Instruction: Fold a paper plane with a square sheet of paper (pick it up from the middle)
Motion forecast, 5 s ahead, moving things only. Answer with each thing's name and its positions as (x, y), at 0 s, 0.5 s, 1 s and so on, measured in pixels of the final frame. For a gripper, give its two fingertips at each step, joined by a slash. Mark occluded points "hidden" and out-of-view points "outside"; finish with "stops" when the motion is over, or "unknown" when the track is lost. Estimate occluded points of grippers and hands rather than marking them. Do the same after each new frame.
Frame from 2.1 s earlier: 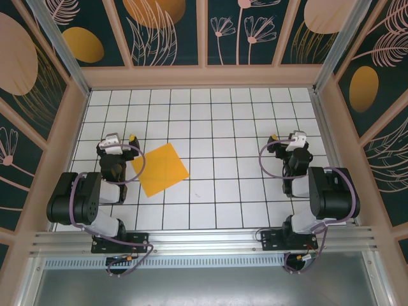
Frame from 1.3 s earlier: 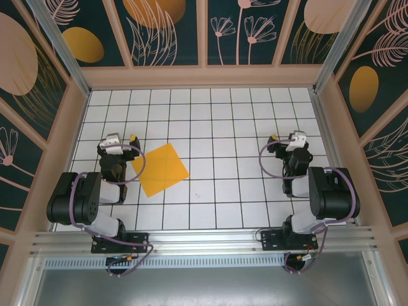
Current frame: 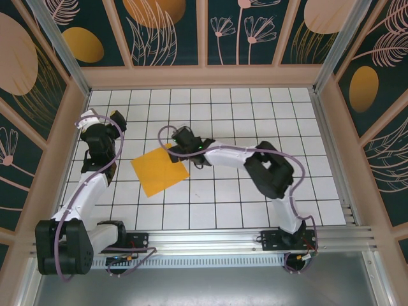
orange paper sheet: (160, 170) (167, 167) (201, 158) (214, 154) (214, 154) (214, 154) (214, 154) (212, 153) (210, 150) (212, 153) (213, 155)
robot's left gripper: (92, 126)/(113, 114) (93, 133)/(113, 120) (93, 133)/(113, 120) (94, 131)/(114, 118) (95, 132)/(115, 119) (95, 132)/(116, 120) (97, 133)/(117, 121) (116, 133)/(134, 123) (150, 139)/(160, 133) (185, 144)/(189, 143) (204, 147)/(205, 147)
robot's right gripper: (175, 151)/(194, 144) (169, 157)/(186, 147) (217, 148)/(235, 141) (207, 143)/(228, 139) (204, 150)/(224, 149) (204, 151)/(224, 149) (207, 149)/(222, 149) (203, 146)/(209, 147) (208, 144)/(212, 146) (213, 148)/(216, 149) (215, 151)/(218, 152)

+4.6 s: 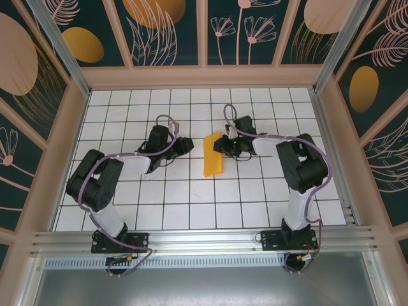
robot's left gripper: (190, 145)/(193, 143) (207, 147)/(207, 147) (208, 152)/(208, 152) (207, 151)/(207, 151) (207, 151)/(207, 151) (202, 141)/(205, 140) (187, 139)/(192, 137) (190, 140)/(195, 139) (193, 142)/(197, 141) (206, 145)/(207, 145) (210, 149)/(210, 149)
robot's right gripper: (214, 149)/(216, 150) (215, 151)/(218, 152) (215, 151)/(218, 153) (214, 151)/(222, 154) stops

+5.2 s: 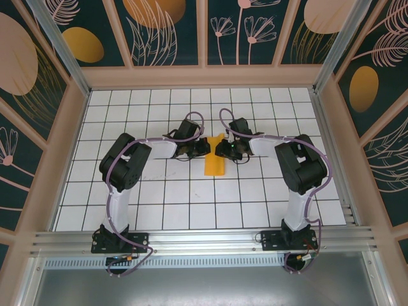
robot's right gripper: (218, 155)/(223, 156) (218, 153)/(226, 156) (219, 153)/(222, 154) (219, 146)/(225, 148) (218, 152)/(221, 153) (221, 156)/(223, 157) (219, 163)/(221, 164) (219, 168)/(220, 168) (222, 173)/(223, 173) (221, 147)/(222, 147) (222, 145)/(223, 146)

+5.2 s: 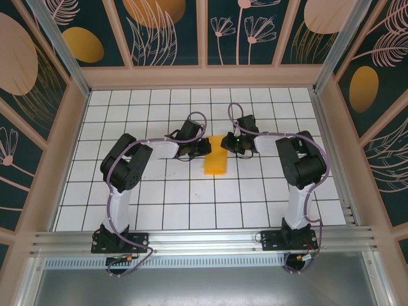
orange paper sheet: (216, 155) (216, 155) (216, 155) (216, 155) (215, 155) (210, 157) (207, 158) (207, 158) (215, 156) (224, 160) (224, 160)
robot's left gripper: (209, 150)/(209, 150) (209, 150)/(209, 150) (209, 150)/(209, 150) (209, 150)/(209, 150) (207, 150)/(208, 150) (203, 152)/(203, 152) (202, 150)/(202, 150) (184, 142)/(191, 141) (171, 148)/(190, 142) (189, 148)/(200, 144) (213, 159)/(217, 158)
robot's right gripper: (223, 145)/(224, 145) (222, 139)/(223, 139) (226, 138)/(227, 139) (230, 135)/(232, 136) (221, 150)/(223, 151) (218, 157)/(220, 157) (215, 154)/(217, 155) (203, 144)/(204, 144) (214, 142)/(216, 143) (232, 151)/(235, 153) (231, 158)/(233, 159)

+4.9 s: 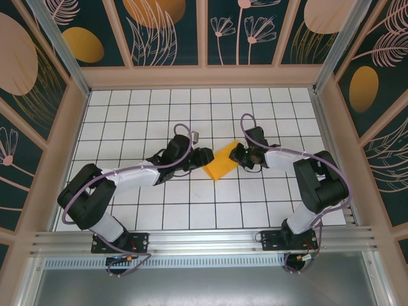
robot's left gripper: (209, 157)/(214, 155) (223, 167)/(226, 165) (220, 170)/(222, 169) (221, 169)/(223, 169) (224, 169)/(227, 168) (221, 171)/(223, 170) stops
robot's right gripper: (231, 157)/(233, 158) (231, 158)/(233, 160) (231, 166)/(231, 166) (231, 169)/(231, 169) (231, 167)/(231, 168) (232, 167)/(233, 167) (235, 160)/(235, 161) (236, 154)/(236, 154) (232, 152)/(233, 152) (245, 144)/(245, 145) (246, 138)/(247, 138)

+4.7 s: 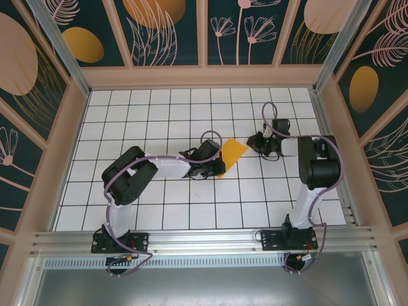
orange paper sheet: (226, 157) (226, 157) (226, 157) (226, 158) (225, 158) (223, 160) (221, 162) (220, 163) (219, 161) (217, 157) (214, 156)
robot's left gripper: (221, 170)/(222, 169) (220, 169)/(222, 169) (221, 168)/(225, 167) (230, 164)/(232, 164) (229, 167)/(230, 167) (225, 172)/(226, 172) (221, 177)/(222, 177) (217, 181)/(218, 181) (216, 176)/(218, 176) (188, 149)/(198, 147) (173, 155)/(191, 150)
robot's right gripper: (247, 143)/(248, 143) (237, 148)/(237, 148) (235, 155)/(235, 155) (234, 155)/(235, 155) (234, 155)/(235, 155) (234, 155)/(235, 155) (234, 155)/(235, 155) (233, 154)/(234, 155) (229, 151)/(230, 151) (220, 148)/(227, 149) (216, 144)/(225, 145)

